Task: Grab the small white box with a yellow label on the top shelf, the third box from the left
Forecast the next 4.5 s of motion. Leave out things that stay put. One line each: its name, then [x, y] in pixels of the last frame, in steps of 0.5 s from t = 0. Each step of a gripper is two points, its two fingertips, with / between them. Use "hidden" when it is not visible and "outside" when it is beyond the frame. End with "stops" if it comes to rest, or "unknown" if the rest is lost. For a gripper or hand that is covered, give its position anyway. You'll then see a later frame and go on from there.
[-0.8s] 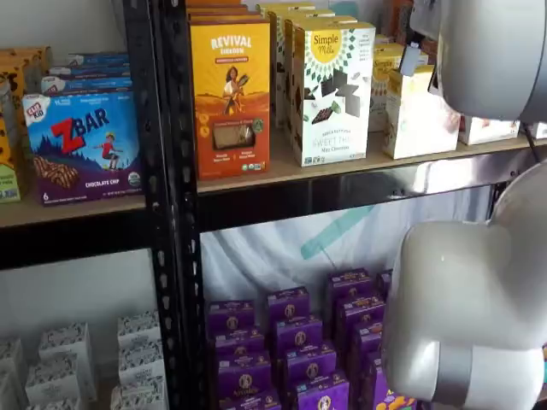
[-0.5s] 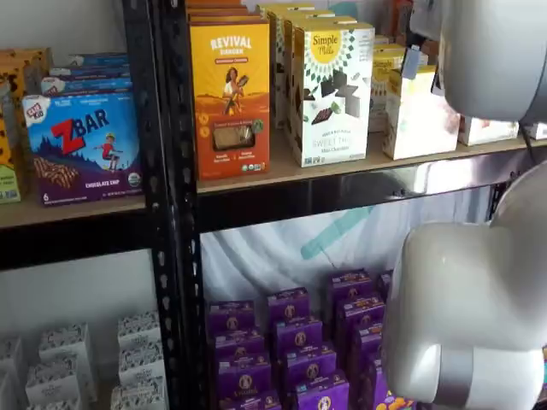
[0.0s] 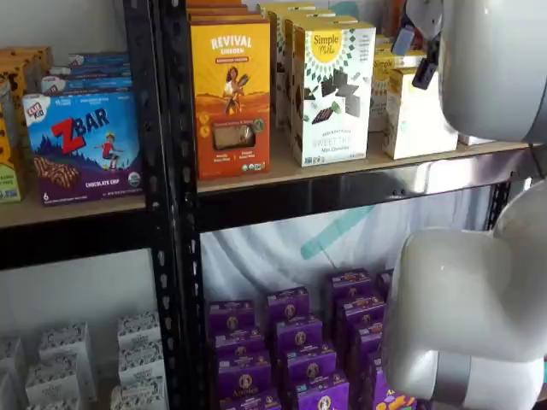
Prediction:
small white box with yellow label: [422, 113] [422, 113] [422, 113] [422, 113] [422, 113] [422, 112] [422, 111] [423, 112] [432, 124] [439, 133]
robot gripper: [398, 54]/[420, 87] [403, 68]/[426, 96] [407, 71]/[428, 98] [410, 74]/[430, 101] [413, 76]/[431, 103] [415, 78]/[430, 100] [416, 80]/[428, 98] [419, 83]/[429, 97] [427, 90]/[439, 105] [434, 96]/[446, 111]

